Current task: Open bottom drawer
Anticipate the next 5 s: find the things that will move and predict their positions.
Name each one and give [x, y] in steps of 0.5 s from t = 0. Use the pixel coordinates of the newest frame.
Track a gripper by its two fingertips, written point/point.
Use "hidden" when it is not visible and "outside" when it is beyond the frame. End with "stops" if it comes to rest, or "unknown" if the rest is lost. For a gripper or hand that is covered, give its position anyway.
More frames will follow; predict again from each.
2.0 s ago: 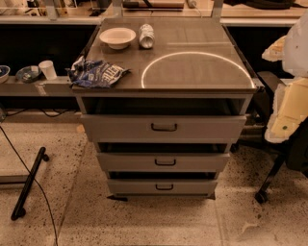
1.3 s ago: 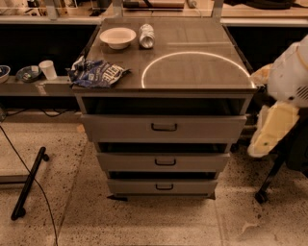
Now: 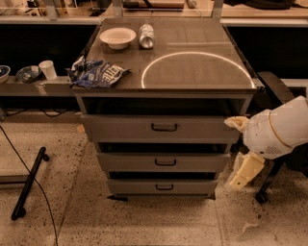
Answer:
robot gripper with yellow fingers: [225, 122]/[229, 187] [226, 128]/[224, 192] [227, 135]/[218, 197] [224, 136]/[212, 197] [216, 152]/[208, 207] [210, 165]/[206, 216] [208, 166]/[207, 217] [202, 176]/[208, 222] [199, 180]/[207, 224] [197, 180]/[205, 224] [195, 179]/[204, 223]

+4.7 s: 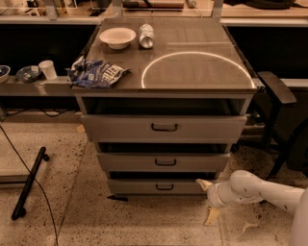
robot gripper with yellow fingers: [196, 180]/[205, 224] [195, 179]/[203, 222] [193, 178]/[201, 219] [193, 179]/[201, 219] [193, 184]/[203, 224] [196, 181]/[205, 219] [195, 179]/[204, 216] [192, 177]/[201, 214] [189, 175]/[198, 211] [190, 176]/[197, 208] [191, 178]/[193, 201]

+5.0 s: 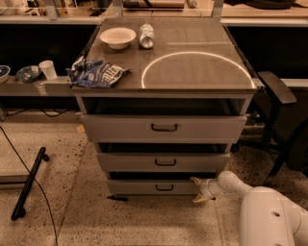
grey drawer with black handle: [162, 184] [162, 189] [162, 191] [162, 192] [162, 192] [162, 192] [162, 196] [162, 201] [162, 205] stops
robot gripper with yellow fingers: [191, 178]/[193, 201] [193, 188]/[195, 202] [193, 185]/[197, 205] [193, 179]/[200, 210] [193, 177]/[205, 216] [194, 189]/[205, 225] [196, 202]/[203, 227] [199, 212]/[203, 227] [203, 219]/[206, 231] [204, 220]/[210, 236] [201, 209]/[214, 242]

